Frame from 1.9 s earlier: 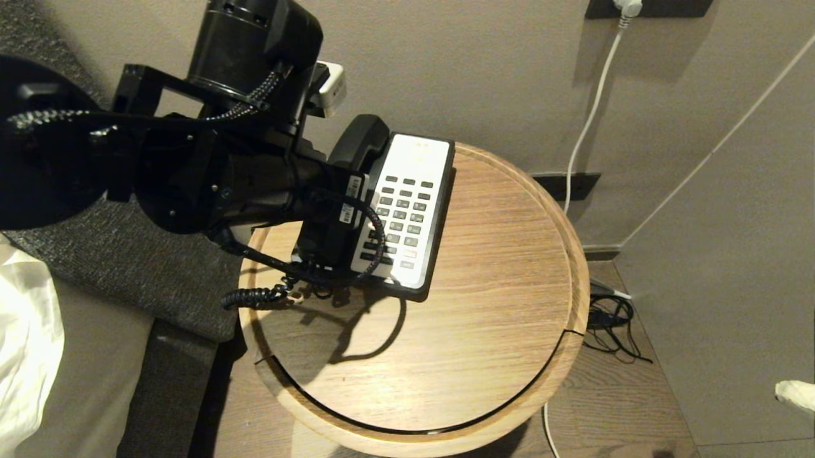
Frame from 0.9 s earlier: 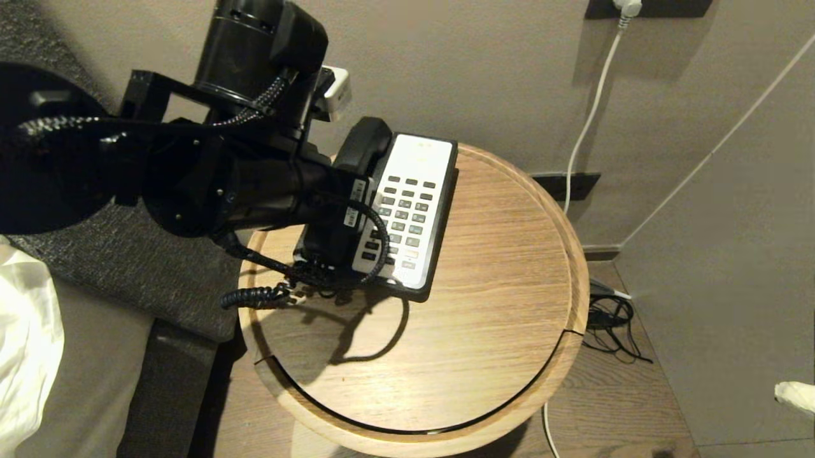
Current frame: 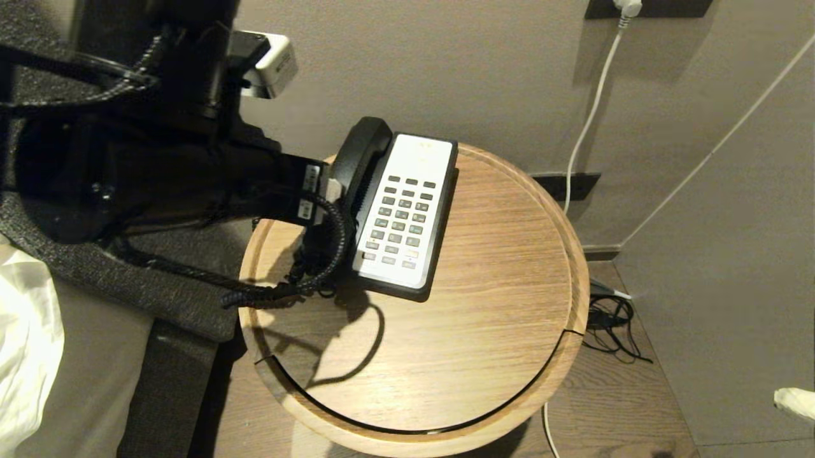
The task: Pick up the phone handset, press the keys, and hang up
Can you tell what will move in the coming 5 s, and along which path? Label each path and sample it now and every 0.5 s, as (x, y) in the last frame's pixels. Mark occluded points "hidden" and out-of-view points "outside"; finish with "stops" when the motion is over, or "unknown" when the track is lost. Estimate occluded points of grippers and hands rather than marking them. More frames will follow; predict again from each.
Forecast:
robot's left gripper: (297, 180) (161, 247) (81, 336) (66, 361) (66, 372) (72, 378) (74, 378) (74, 378) (77, 383) (78, 384) (81, 388)
robot's right gripper: outside outside (727, 252) (518, 243) (457, 262) (430, 253) (422, 257) (420, 257) (423, 244) stops

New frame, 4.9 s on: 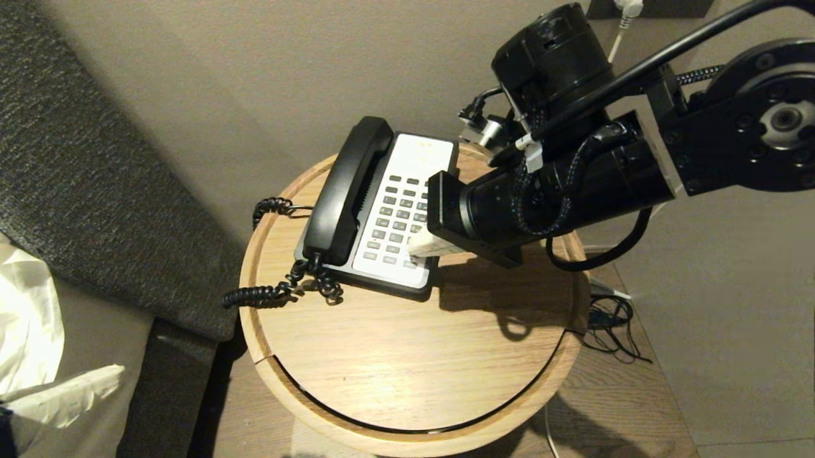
robot's left gripper: (80, 387) (81, 389) (81, 391) (81, 392) (84, 396) (85, 396) (84, 396) (84, 397) (85, 400) (74, 395) (46, 397)
robot's right gripper: (426, 242) (424, 251) (425, 261) (429, 258) (431, 249) (425, 252) (423, 257) (426, 247) (465, 218) (588, 197) (738, 161)

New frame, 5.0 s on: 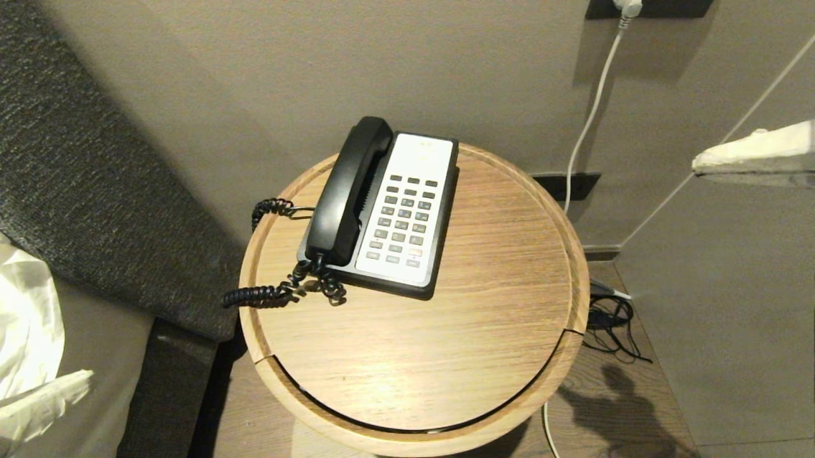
robot's left gripper: (46, 397) (37, 414) outside outside outside outside outside outside outside outside outside
robot's right gripper: (738, 161) (811, 165) outside outside outside outside outside outside outside outside outside

